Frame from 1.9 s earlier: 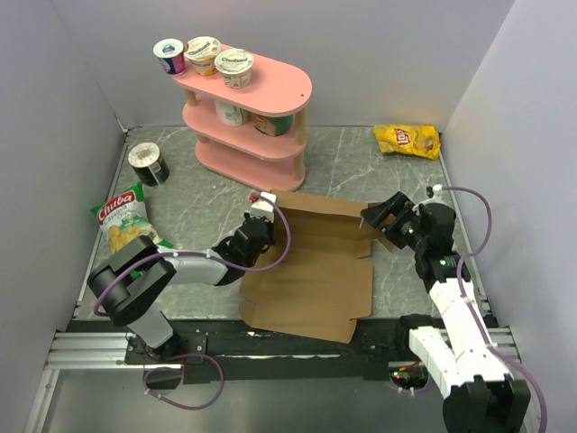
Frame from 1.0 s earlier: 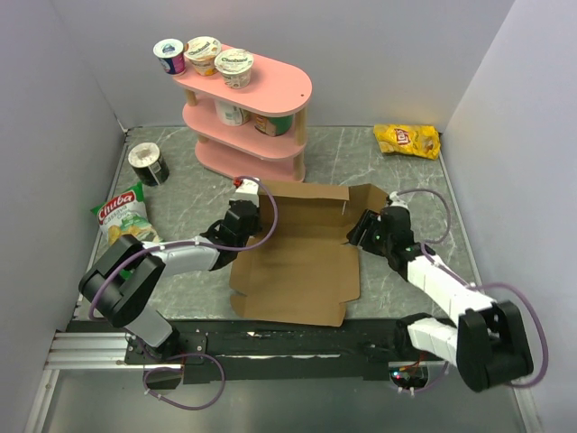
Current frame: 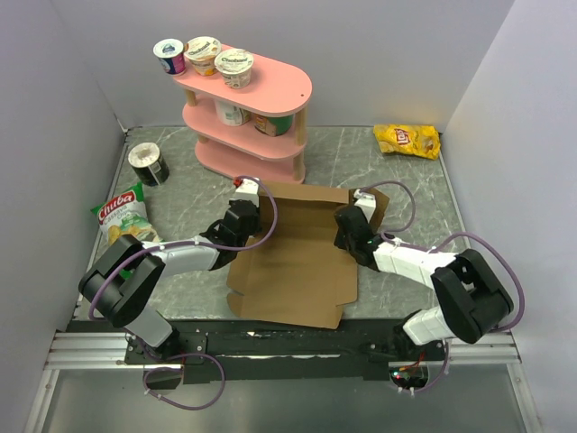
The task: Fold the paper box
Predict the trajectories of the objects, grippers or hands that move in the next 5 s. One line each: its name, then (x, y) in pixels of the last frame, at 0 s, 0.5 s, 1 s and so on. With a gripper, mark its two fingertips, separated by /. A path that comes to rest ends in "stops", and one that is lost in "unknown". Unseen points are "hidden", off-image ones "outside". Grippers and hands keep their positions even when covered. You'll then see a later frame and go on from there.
brown cardboard box: (299, 253) (298, 252) (297, 250) (297, 250) (293, 252) (287, 258) (286, 260) (287, 260) (289, 259) (291, 248) (291, 248)
robot's left gripper: (254, 210)/(257, 210) (253, 209)/(255, 209) (248, 208)/(250, 208) (248, 208)/(250, 208) (247, 208)/(249, 208) (246, 208)/(248, 208) (249, 211)/(250, 211) (248, 211)/(250, 211) (250, 211)/(252, 211) (242, 208)/(244, 208) (242, 208)/(244, 208)
robot's right gripper: (341, 235)/(342, 236) (334, 229)/(354, 237) (344, 220)/(371, 223) (366, 155)/(389, 164) (347, 188)/(362, 200) (340, 194)/(352, 212) (342, 193)/(351, 215) (341, 192)/(347, 216) (346, 192)/(354, 216) (370, 203)/(389, 216) (358, 216)/(380, 220)

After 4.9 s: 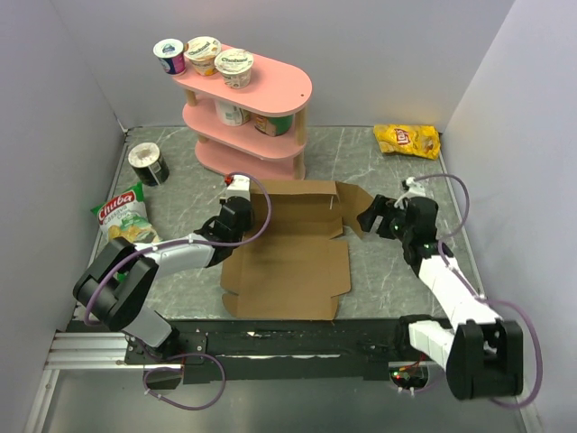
robot's right gripper: (359, 216)/(381, 221) (356, 219)/(363, 219) (352, 219)/(352, 219) (342, 222)/(342, 222) (330, 224)/(330, 224) (311, 222)/(335, 223) (334, 193)/(365, 192) (351, 222)/(378, 221) (331, 217)/(355, 207) (317, 209)/(340, 197) (315, 198)/(334, 189)

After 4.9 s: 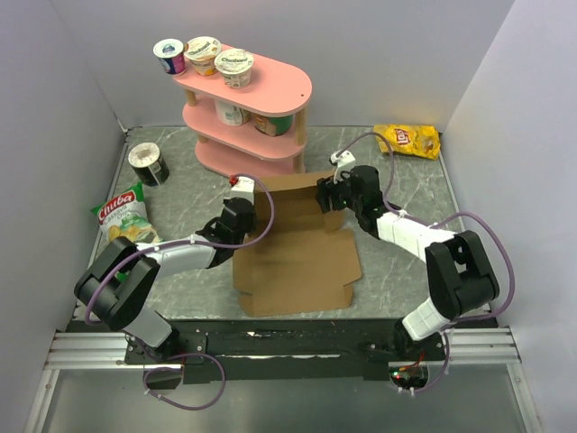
brown cardboard box: (296, 244) (288, 253) (289, 253) (290, 251) (289, 251) (293, 248) (298, 240) (297, 235) (297, 234) (298, 235) (303, 237)
robot's right gripper: (316, 197)/(335, 188) (317, 206)/(341, 193) (345, 217)/(373, 204) (368, 215)/(390, 218) (342, 223)/(364, 216) (330, 217)/(353, 208) (325, 205)/(345, 194) (321, 195)/(331, 188) (320, 189)/(328, 185) (324, 187)/(330, 185) (337, 187)/(341, 187)

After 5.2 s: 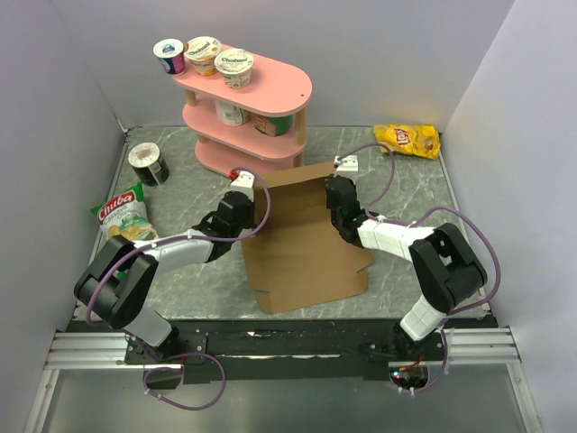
brown cardboard box: (305, 238) (303, 242) (301, 246) (299, 249) (298, 250) (294, 250) (286, 247) (283, 259) (277, 283) (274, 285) (272, 277)
robot's left gripper: (250, 208)/(252, 208) (250, 209)/(252, 209) (248, 211)/(250, 211) (246, 213)/(247, 213) (243, 210)/(244, 210) (244, 211)/(246, 211) (241, 203)/(242, 204) (249, 202)/(250, 202) (259, 225)/(260, 226) (260, 228)/(261, 228) (255, 187)/(282, 200)
robot's right gripper: (338, 189)/(342, 189) (334, 188)/(347, 189) (336, 197)/(353, 197) (338, 200)/(339, 200) (338, 201)/(338, 201) (337, 200)/(356, 203) (325, 204)/(354, 202) (313, 200)/(341, 187) (301, 205)/(321, 190) (305, 223)/(317, 213) (316, 225)/(320, 222)

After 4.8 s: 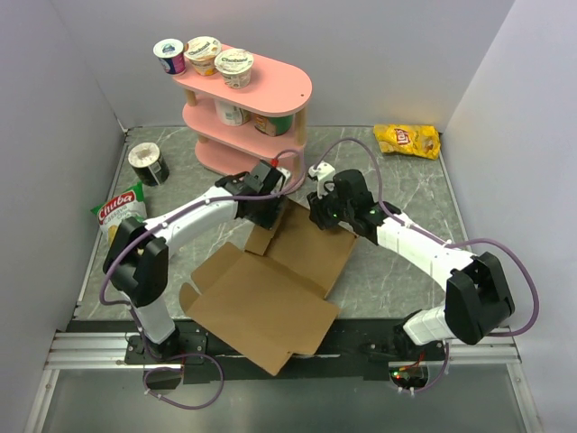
brown cardboard box: (271, 284) (272, 268) (276, 265) (288, 256) (289, 256) (289, 255) (290, 255) (290, 254) (290, 254) (290, 254) (280, 255)
robot's left gripper: (253, 215)/(269, 224) (257, 178)/(284, 193) (259, 198)/(282, 213) (257, 205)/(279, 220) (255, 206)/(278, 220) (255, 202)/(279, 217) (259, 200)/(282, 215) stops
robot's right gripper: (310, 217)/(317, 212) (320, 229)/(325, 227) (321, 228)/(324, 226) (319, 230)/(324, 227) (315, 222)/(331, 215) (326, 237)/(337, 232) (333, 229)/(335, 228) (328, 216)/(340, 210) (325, 233)/(339, 226) (330, 236)/(332, 235) (335, 222)/(335, 222)

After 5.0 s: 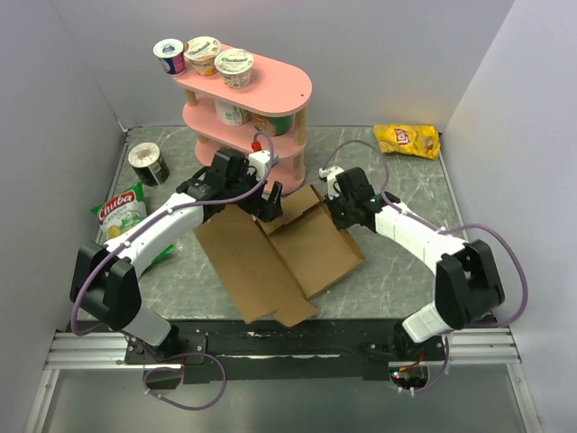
brown cardboard box: (279, 255) (270, 268) (263, 277) (262, 283) (261, 283) (261, 283) (261, 283) (262, 283) (264, 281) (267, 259) (276, 236)
robot's left gripper: (260, 198)/(282, 213) (261, 198)/(283, 213) (263, 200)/(279, 211) (268, 210)/(275, 216) (268, 208)/(271, 210) (267, 205)/(270, 207) (261, 209)/(272, 216) (252, 206)/(273, 218) (254, 202)/(279, 217) (245, 154)/(277, 166) (180, 137)/(214, 134)
robot's right gripper: (335, 222)/(335, 222) (331, 216)/(331, 216) (324, 219)/(324, 219) (324, 221)/(324, 221) (324, 221)/(324, 221) (324, 219)/(324, 219) (324, 224)/(324, 224) (325, 225)/(325, 225) (326, 225)/(326, 225) (335, 217)/(335, 217) (351, 237)/(351, 237)

